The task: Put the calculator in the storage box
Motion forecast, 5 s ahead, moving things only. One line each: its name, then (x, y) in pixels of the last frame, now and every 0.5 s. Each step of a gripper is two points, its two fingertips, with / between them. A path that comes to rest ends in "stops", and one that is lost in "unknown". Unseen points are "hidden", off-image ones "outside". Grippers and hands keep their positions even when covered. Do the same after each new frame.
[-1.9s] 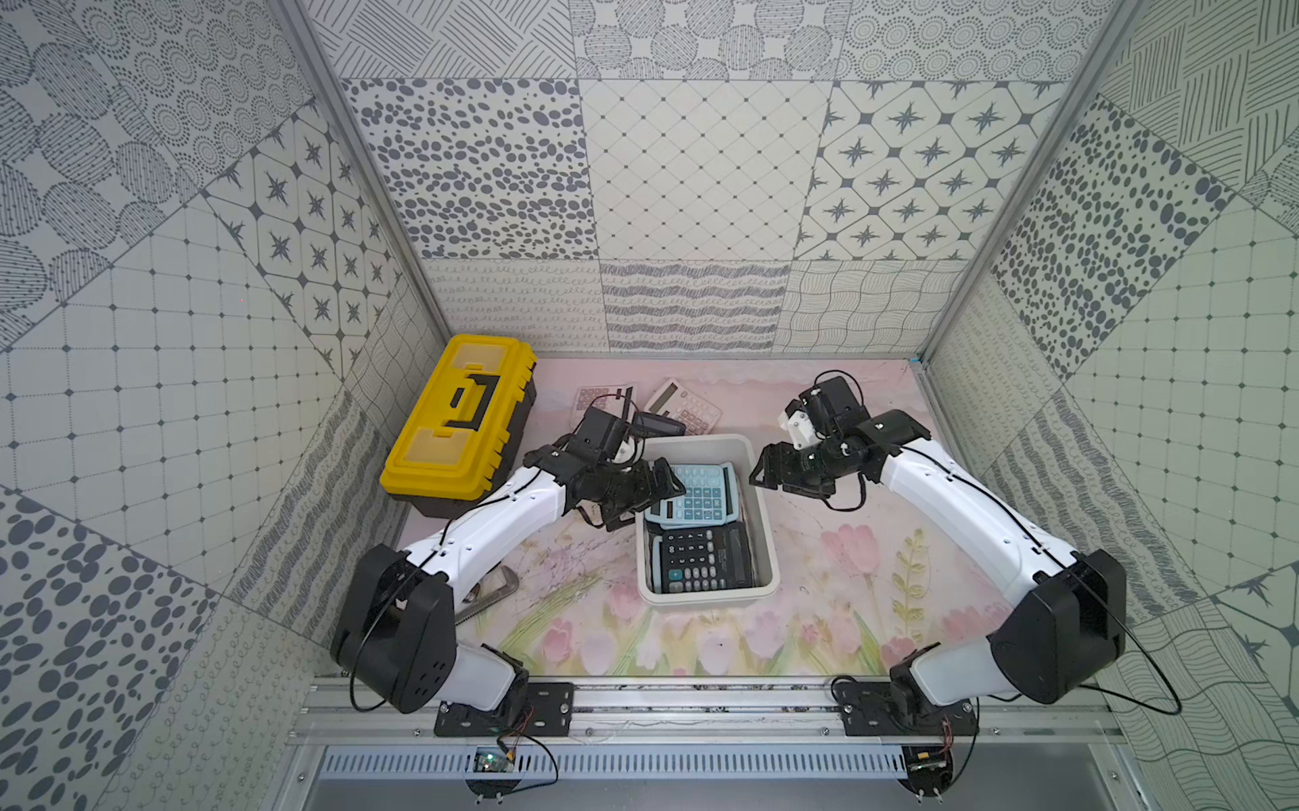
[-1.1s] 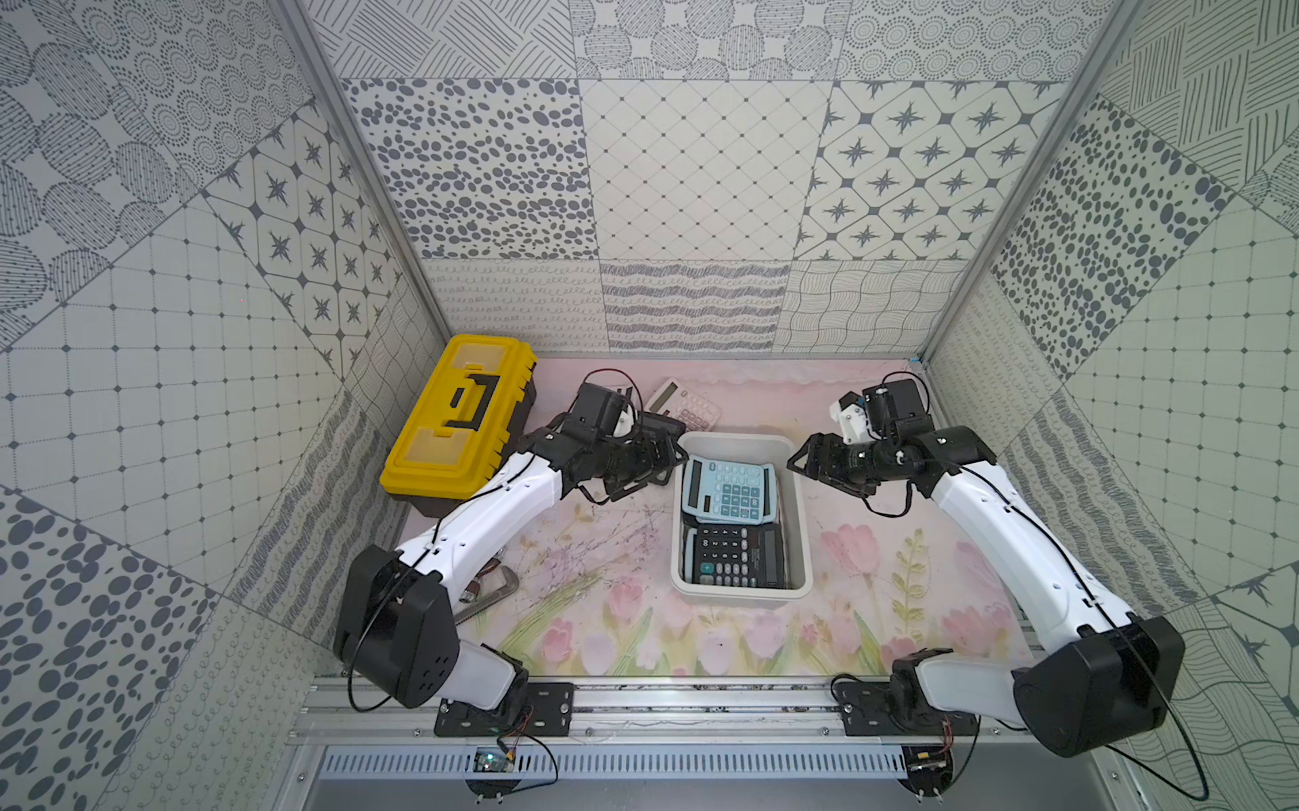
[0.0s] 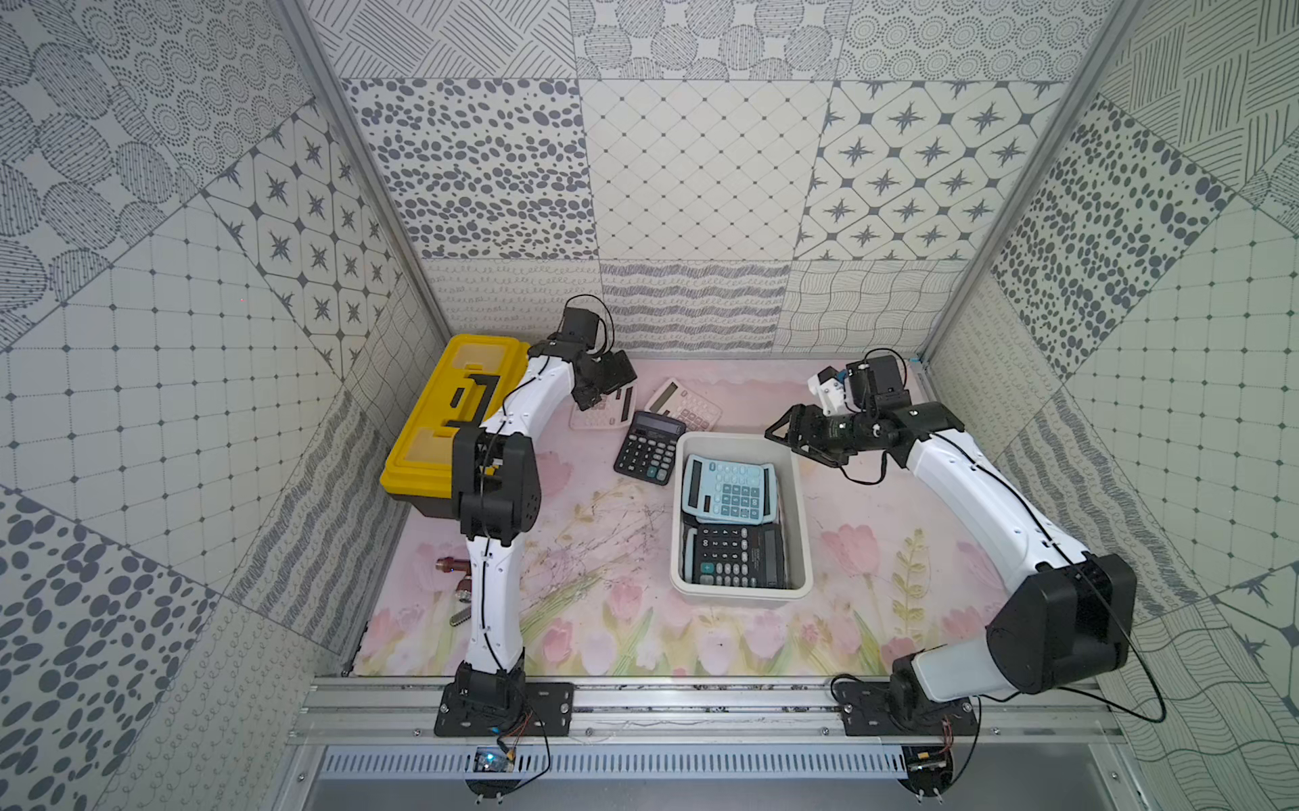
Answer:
pink calculator: (603, 405) (603, 405) (603, 405) (603, 405) (603, 410) (600, 425) (602, 456) (607, 484) stops
robot's left gripper: (603, 398)/(636, 378) (617, 391)/(651, 383) (622, 398)/(645, 397) (628, 397)/(635, 397) (617, 383)/(623, 383) (604, 385)/(608, 384) (597, 418)/(602, 415) (597, 442)/(601, 440) stops
robot's right gripper: (767, 434)/(793, 448) (769, 439)/(794, 453) (775, 444)/(799, 459) (781, 446)/(804, 461) (775, 440)/(803, 458) (715, 463)/(751, 463) (632, 466)/(675, 443) (610, 467)/(636, 452) (606, 470)/(619, 462) (608, 467)/(622, 459) (617, 462)/(623, 458)

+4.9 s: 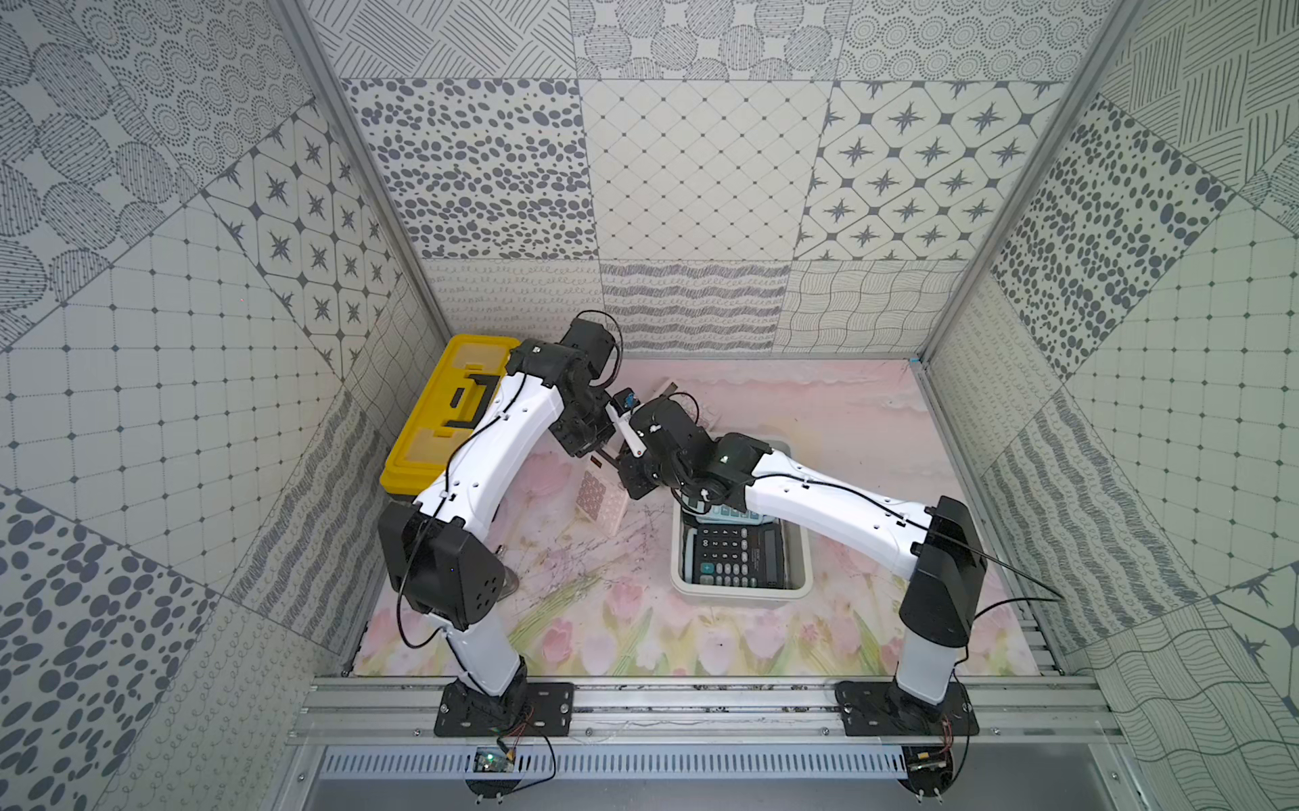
pink calculator: (605, 489) (613, 487) (645, 485) (696, 479) (743, 478) (729, 487) (720, 481) (727, 472) (731, 468) (731, 462) (709, 436)
robot's left gripper: (602, 445)/(606, 442) (603, 443)/(615, 433) (570, 452)/(615, 413) (575, 465)/(619, 430) (618, 437)/(657, 411) (680, 410)/(706, 395) (713, 425)/(721, 416) (720, 432)/(722, 430) (722, 431)/(723, 429) (708, 429)/(711, 428) (666, 426)/(670, 423)
robot's right gripper: (616, 462)/(622, 459) (625, 460)/(631, 456) (670, 458)/(677, 456) (747, 457)/(754, 456) (777, 458)/(783, 457) (772, 454)/(774, 455) (757, 444)/(757, 445) (760, 433)/(759, 435) (762, 428)/(760, 433) (772, 423)/(777, 444) (747, 431)/(754, 459)

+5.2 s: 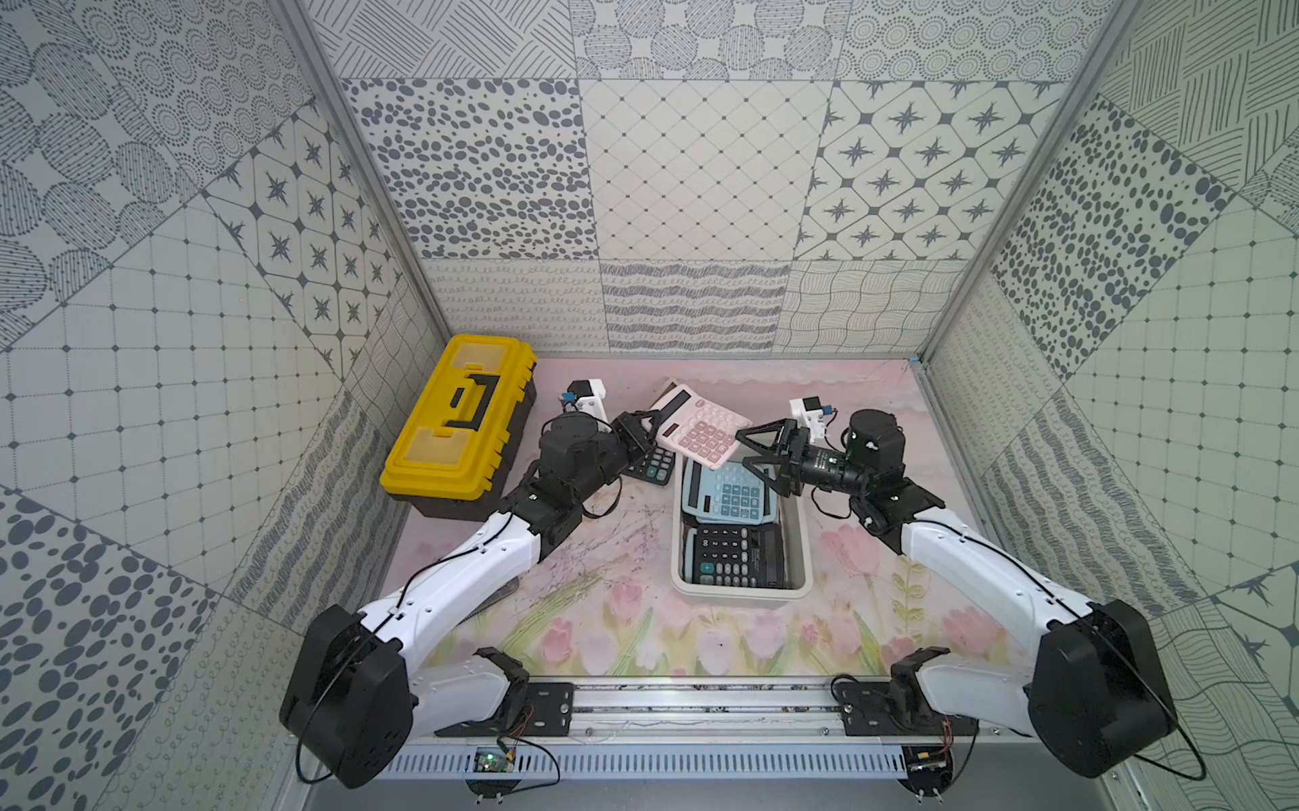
pink calculator: (698, 424) (695, 413) (694, 410) (699, 421) (712, 457) (728, 512) (735, 539) (730, 547) stops
robot's left gripper: (656, 417)/(659, 414) (648, 408)/(651, 405) (648, 407)/(650, 404) (644, 412)/(659, 394) (631, 424)/(662, 397) (611, 449)/(650, 428) (612, 460)/(652, 438) (616, 464)/(655, 442) (618, 464)/(657, 443) (617, 461)/(656, 438) (607, 442)/(647, 418)
robot's right gripper: (737, 435)/(743, 462) (723, 426)/(724, 443) (711, 420)/(711, 430) (713, 427)/(714, 433) (734, 465)/(737, 470) (752, 519)/(756, 524) (754, 547)/(759, 551) (743, 552)/(749, 555) (747, 553)/(770, 562) (755, 538)/(797, 550) (782, 516)/(826, 528)

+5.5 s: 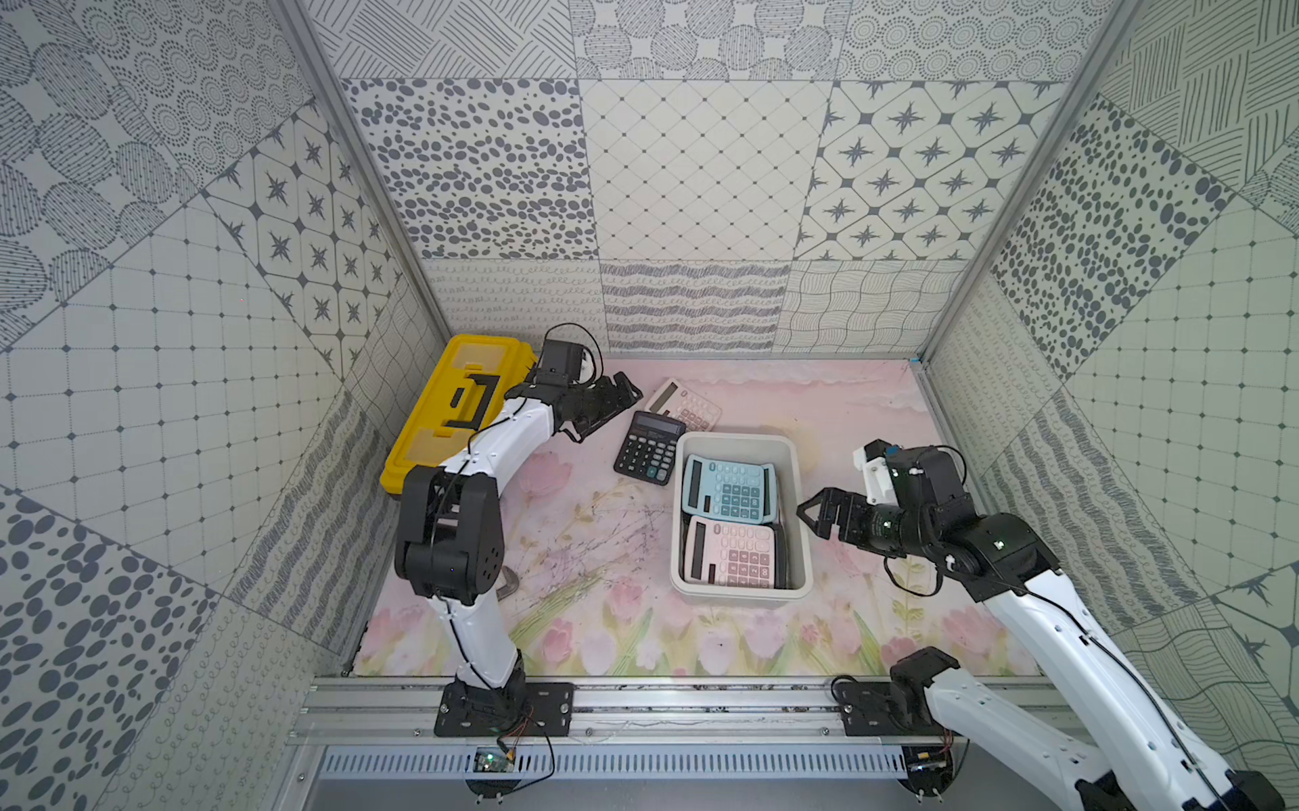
small black calculator: (649, 446) (651, 451) (652, 456) (654, 460) (654, 460) (654, 460) (654, 468) stops
robot's left gripper: (610, 419)/(643, 396) (627, 406)/(654, 393) (640, 420)/(661, 411) (637, 441)/(653, 434) (630, 425)/(652, 419) (643, 419)/(660, 416) (648, 434)/(661, 432) (647, 434)/(663, 432) (644, 441)/(656, 442) (621, 458)/(633, 461) (628, 431)/(653, 438)
robot's right gripper: (799, 510)/(843, 524) (802, 506)/(846, 521) (802, 505)/(844, 520) (801, 505)/(841, 521) (797, 507)/(835, 523) (791, 504)/(828, 522) (788, 490)/(826, 509) stops

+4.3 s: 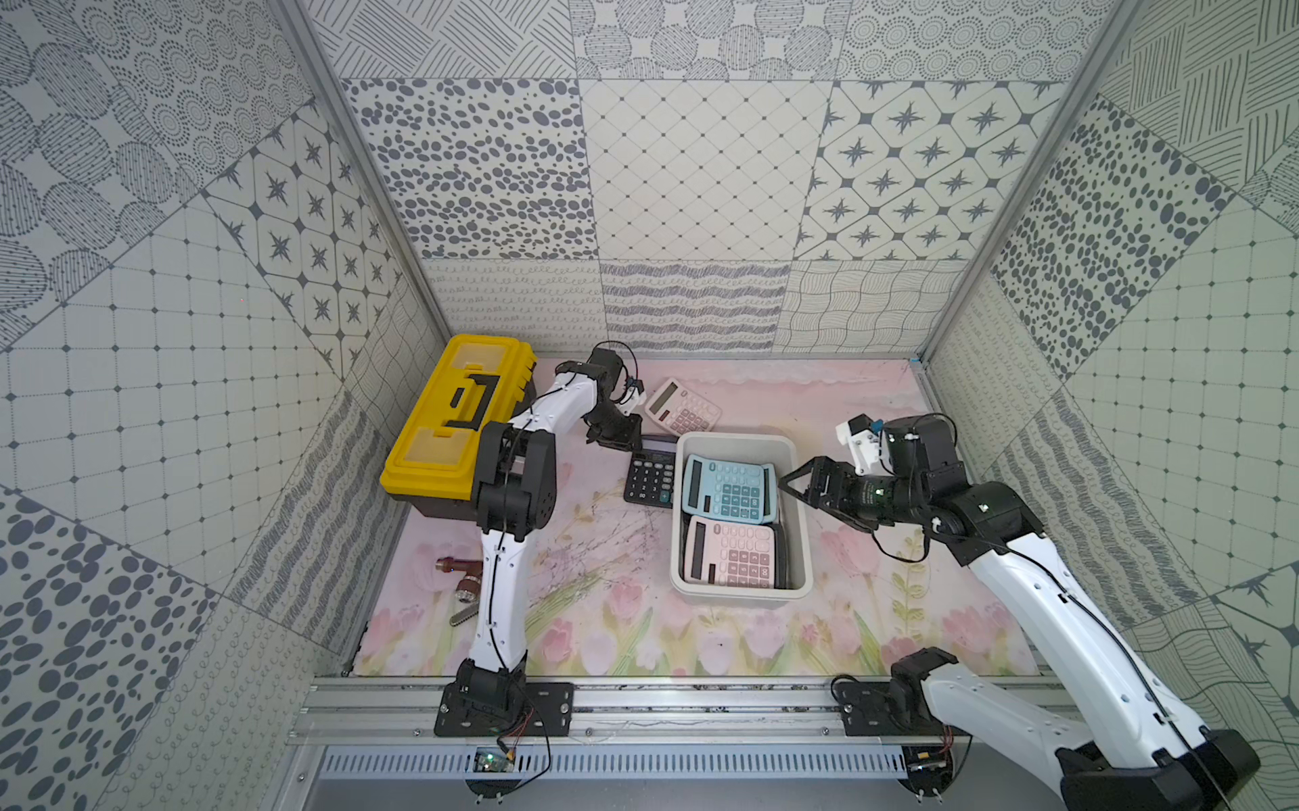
light blue calculator: (729, 491) (729, 491) (729, 491) (729, 491) (729, 491) (729, 491) (732, 491) (748, 492) (761, 493) stops
small black calculator: (652, 472) (649, 475) (647, 478) (647, 492) (647, 497) (647, 497) (647, 498) (657, 504) (663, 508) (646, 489) (630, 455)
robot's left gripper: (631, 451)/(642, 453) (614, 450)/(639, 455) (639, 431)/(661, 438) (636, 453)/(658, 459) (632, 444)/(655, 449) (640, 455)/(663, 459) (648, 465)/(665, 469) (645, 475)/(654, 477) (642, 484)/(645, 484) (624, 464)/(628, 465) (604, 431)/(608, 431)

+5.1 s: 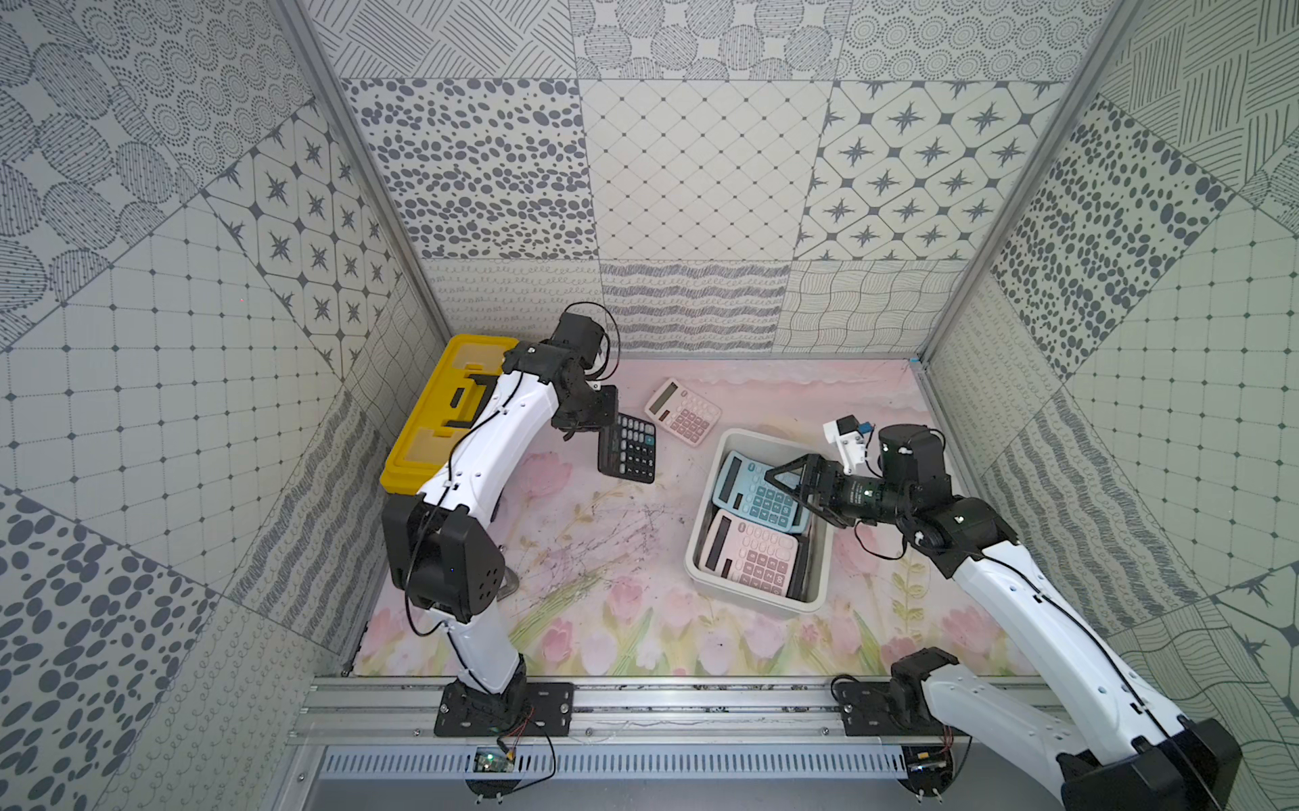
small black calculator: (627, 448) (660, 424) (692, 403) (726, 393) (741, 388) (744, 389) (743, 386) (772, 382) (789, 411) (781, 444) (773, 460)
robot's left gripper: (602, 425)/(606, 425) (620, 416)/(624, 413) (653, 412)/(655, 409) (689, 413)/(691, 410) (705, 412)/(706, 408) (709, 417)/(709, 413) (708, 414)/(708, 411) (706, 426)/(714, 384) (689, 402)/(710, 362) (713, 418)/(733, 392) (742, 435)/(754, 423)
robot's right gripper: (767, 475)/(793, 495) (758, 457)/(775, 481) (743, 443)/(752, 472) (735, 438)/(739, 460) (738, 422)/(739, 442) (739, 412)/(739, 427) (738, 407)/(737, 417) (762, 407)/(761, 416) (805, 429)/(807, 436) (792, 474)/(793, 482) (788, 485)/(789, 493)

